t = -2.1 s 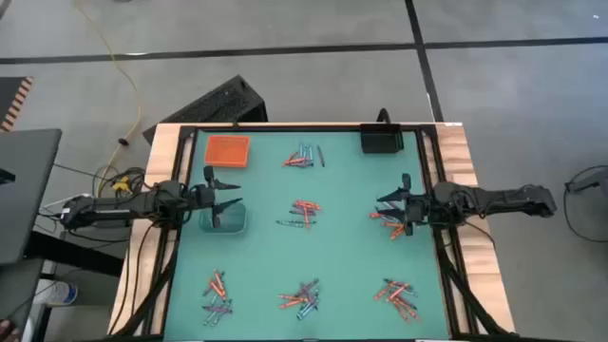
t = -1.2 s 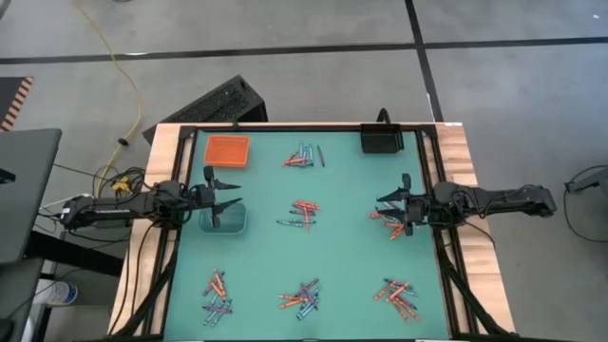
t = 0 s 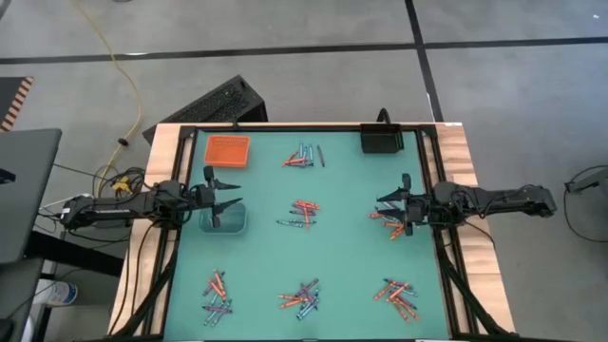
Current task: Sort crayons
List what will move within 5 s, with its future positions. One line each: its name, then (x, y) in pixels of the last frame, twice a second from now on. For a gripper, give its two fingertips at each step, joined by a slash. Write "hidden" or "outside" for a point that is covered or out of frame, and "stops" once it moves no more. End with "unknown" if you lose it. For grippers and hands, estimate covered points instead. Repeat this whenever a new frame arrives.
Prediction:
robot's right gripper: (378, 212)/(377, 201) (378, 212)/(377, 201) (378, 212)/(377, 201) (378, 212)/(377, 201) (378, 212)/(377, 201) (378, 212)/(377, 201) (378, 212)/(377, 201) (378, 214)/(377, 202) (385, 208)/(383, 196) (391, 204)/(387, 192) (382, 218)/(376, 204)

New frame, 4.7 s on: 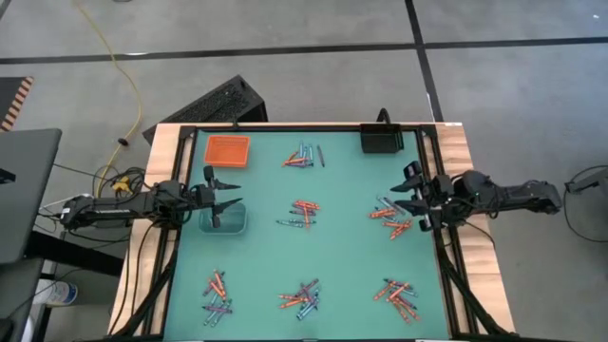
robot's right gripper: (394, 202)/(390, 189) (367, 239)/(359, 226) (371, 286)/(363, 275) (380, 303)/(374, 291) (383, 305)/(376, 294) (385, 297)/(379, 286) (386, 298)/(379, 288) (385, 294)/(380, 287) (386, 277)/(381, 267) (371, 269)/(368, 258) (337, 287)/(332, 276)

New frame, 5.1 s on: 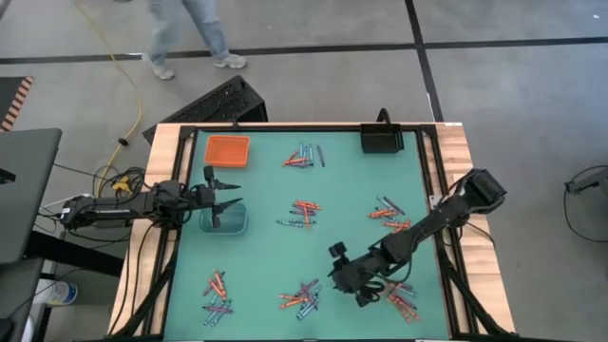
purple crayon: (306, 292) (306, 292) (306, 292) (306, 291) (306, 290) (310, 288) (312, 279) (314, 267) (315, 254) hidden hidden
robot's right gripper: (333, 290)/(328, 280) (322, 296)/(317, 289) (321, 297)/(316, 290) (320, 290)/(318, 287) (321, 286)/(321, 285) (329, 283)/(329, 282) (334, 285)/(332, 281) (336, 286)/(332, 276) (323, 270)/(321, 259) (321, 245)/(321, 236) (324, 242)/(324, 242)

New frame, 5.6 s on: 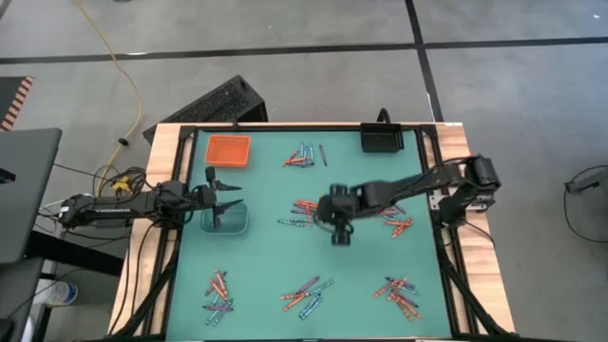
teal crayon: (291, 223) (291, 223) (291, 223) (291, 223) (291, 223) (291, 223) (291, 223) (290, 224) (287, 226) (283, 229) (279, 231)
orange crayon: (221, 280) (221, 280) (221, 280) (221, 280) (221, 280) (221, 280) (221, 280) (223, 279) (232, 276) (242, 272) (253, 267)
robot's left gripper: (242, 190)/(243, 200) (242, 190)/(243, 200) (242, 189)/(243, 199) (242, 189)/(243, 199) (242, 207)/(240, 218) (260, 216)/(257, 227) (282, 216)/(279, 225) (282, 214)/(281, 222) (284, 216)/(283, 222) (282, 223)/(282, 223) (263, 225)/(263, 225)
robot's right gripper: (326, 218)/(326, 218) (358, 155)/(358, 155) (378, 128)/(378, 128) (380, 138)/(381, 135) (371, 132)/(376, 123) (345, 177)/(346, 166) (345, 238)/(344, 227) (352, 263)/(351, 251) stops

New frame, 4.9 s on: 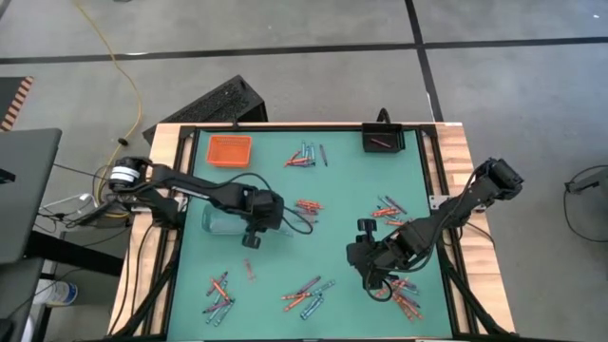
orange crayon: (249, 269) (270, 261) (290, 253) (303, 247) (314, 245) (321, 242) stops
robot's left gripper: (269, 226)/(269, 226) (240, 223)/(240, 223) (271, 227)/(268, 236) (276, 226)/(274, 234) (273, 233)/(271, 237) (272, 234)/(272, 234) (251, 223)/(251, 223) (223, 224)/(223, 224) (225, 221)/(225, 222) (228, 216)/(228, 224) (245, 214)/(245, 224)
robot's right gripper: (351, 262)/(350, 250) (344, 257)/(344, 245) (333, 258)/(333, 247) (331, 254)/(332, 243) (335, 251)/(337, 240) (336, 246)/(340, 237) (341, 244)/(346, 235) (330, 248)/(333, 238) (320, 244)/(324, 234) (322, 245)/(325, 238) (324, 243)/(324, 243)

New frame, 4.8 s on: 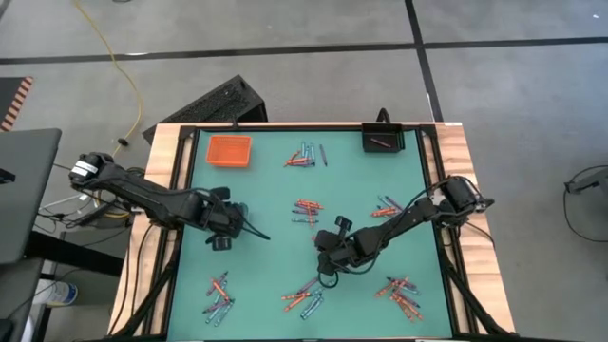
orange crayon: (321, 241) (321, 241) (312, 241) (303, 244) (300, 244) (298, 242) (296, 243) (294, 230) hidden hidden hidden
robot's left gripper: (235, 215)/(235, 225) (265, 216)/(265, 227) (287, 218)/(286, 230) (292, 226)/(289, 239) (299, 235)/(295, 248) (297, 239)/(295, 245) (295, 246)/(294, 246) (297, 236)/(297, 236) (272, 171)/(272, 171) (245, 148)/(245, 149) (236, 149)/(236, 152)
robot's right gripper: (324, 244)/(325, 243) (321, 241)/(321, 241) (309, 241)/(309, 241) (299, 244)/(299, 244) (297, 240)/(297, 240) (297, 241)/(297, 241) (297, 241)/(297, 241) (300, 232)/(304, 217) (319, 220)/(328, 203) (322, 223)/(332, 206) (322, 217)/(332, 201)

